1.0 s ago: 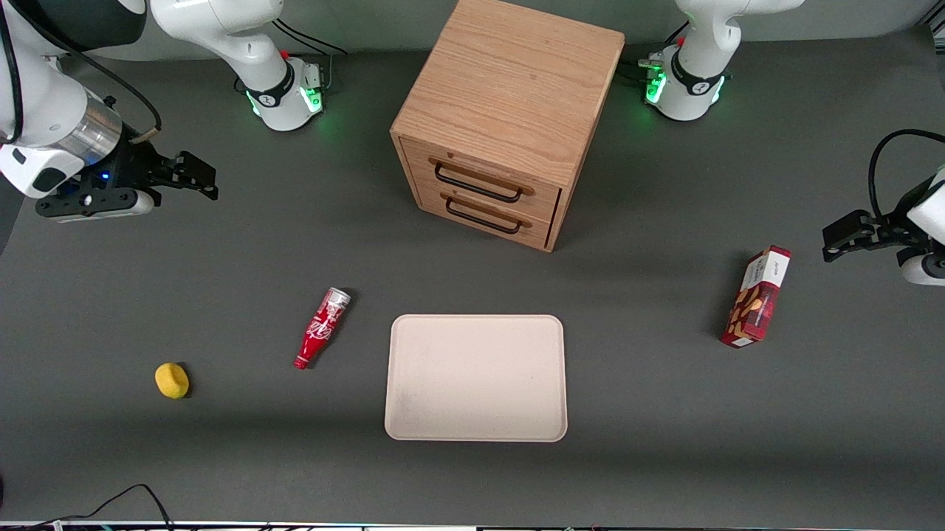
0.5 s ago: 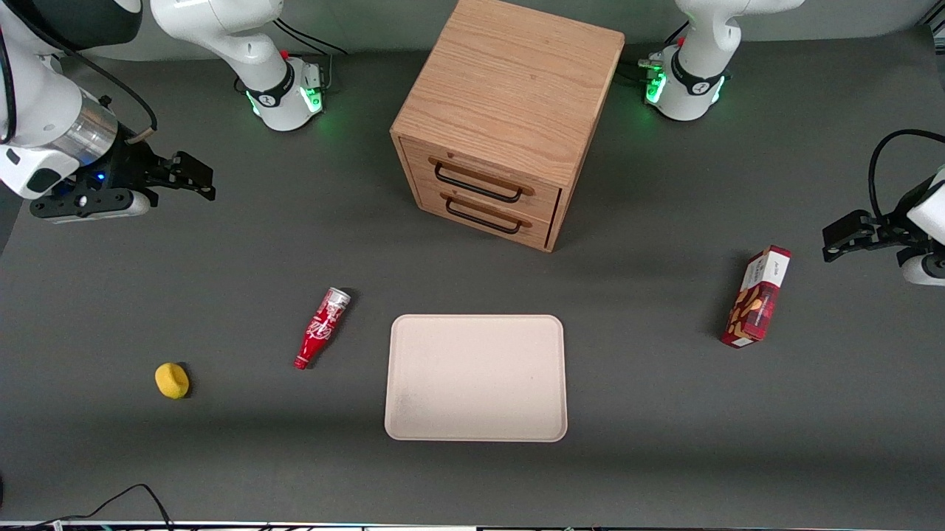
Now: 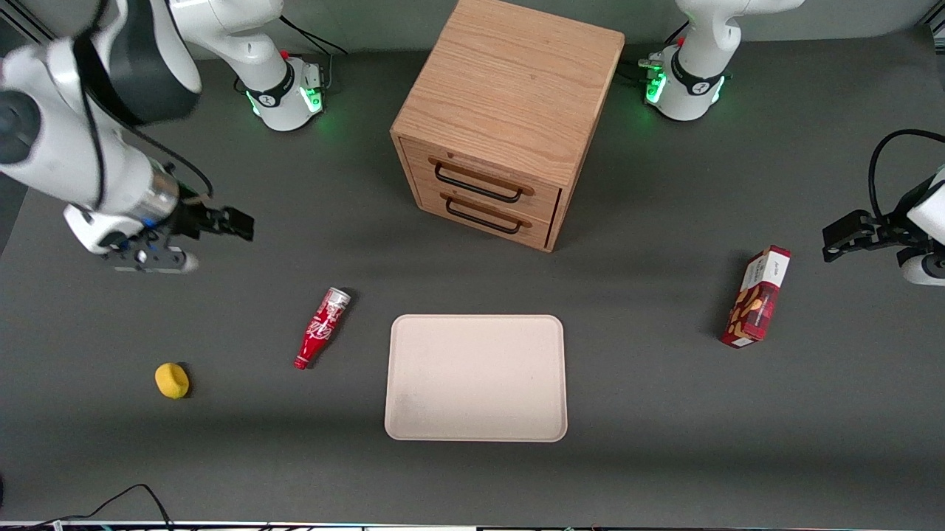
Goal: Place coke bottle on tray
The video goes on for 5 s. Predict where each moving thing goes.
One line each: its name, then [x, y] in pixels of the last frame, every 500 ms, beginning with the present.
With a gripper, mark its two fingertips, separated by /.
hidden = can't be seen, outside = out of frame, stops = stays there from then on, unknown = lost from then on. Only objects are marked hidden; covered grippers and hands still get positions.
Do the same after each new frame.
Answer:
red coke bottle: [323, 326] [323, 326] [323, 326] [323, 326] [322, 324] [274, 276] [232, 240] [333, 308] [358, 327] [383, 347] [407, 367]
gripper: [201, 235]/[250, 237] [261, 298]/[302, 308] [291, 322]/[327, 336] [305, 325]/[338, 340] [312, 327]/[332, 335] [262, 279]/[288, 289] [218, 242]/[250, 249] [321, 316]/[350, 319] [390, 363]/[415, 364] stops

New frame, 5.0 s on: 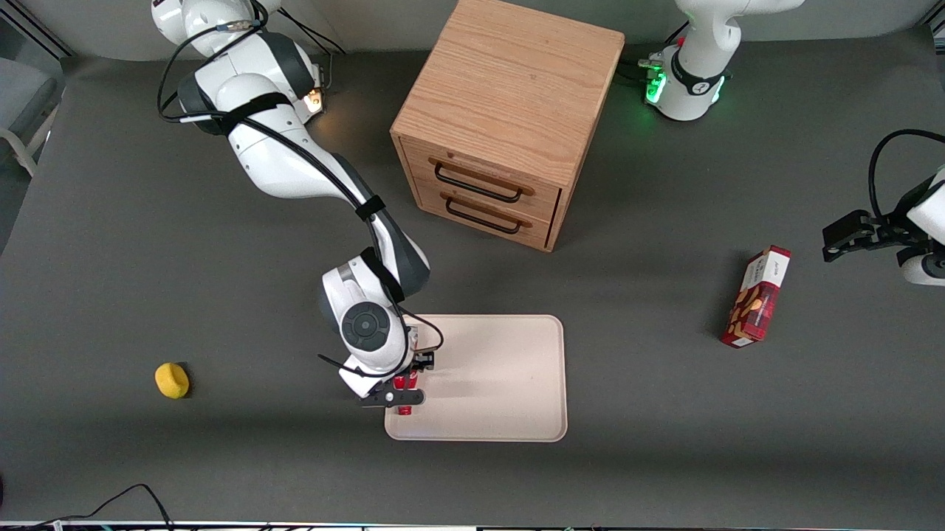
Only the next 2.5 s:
gripper: [391, 370]/[420, 369] [387, 369]/[427, 368] [387, 370]/[428, 368] [385, 370]/[426, 369] [363, 350]/[408, 350] [241, 282]/[291, 279]

